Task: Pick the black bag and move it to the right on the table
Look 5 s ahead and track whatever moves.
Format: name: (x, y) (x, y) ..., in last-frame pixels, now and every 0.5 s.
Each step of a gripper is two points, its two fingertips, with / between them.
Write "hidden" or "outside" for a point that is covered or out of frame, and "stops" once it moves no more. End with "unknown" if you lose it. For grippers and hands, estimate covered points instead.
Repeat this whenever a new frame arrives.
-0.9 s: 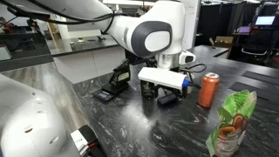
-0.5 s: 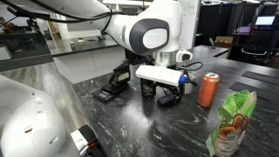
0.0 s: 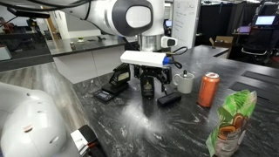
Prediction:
black coffee bag: (147, 81) (147, 81) (147, 81) (148, 81) (150, 81) (152, 82) (155, 78) (164, 79) (174, 88) (184, 102) (192, 113)
gripper: (163, 91)/(144, 87) (161, 71)/(141, 74) (163, 60)/(145, 65) (158, 63)/(141, 66) (157, 68)/(149, 69) (156, 69)/(155, 69) (155, 65)/(154, 65) (165, 60)/(164, 60) (181, 71)/(180, 71) (191, 90)/(190, 89) (203, 95)/(197, 92)

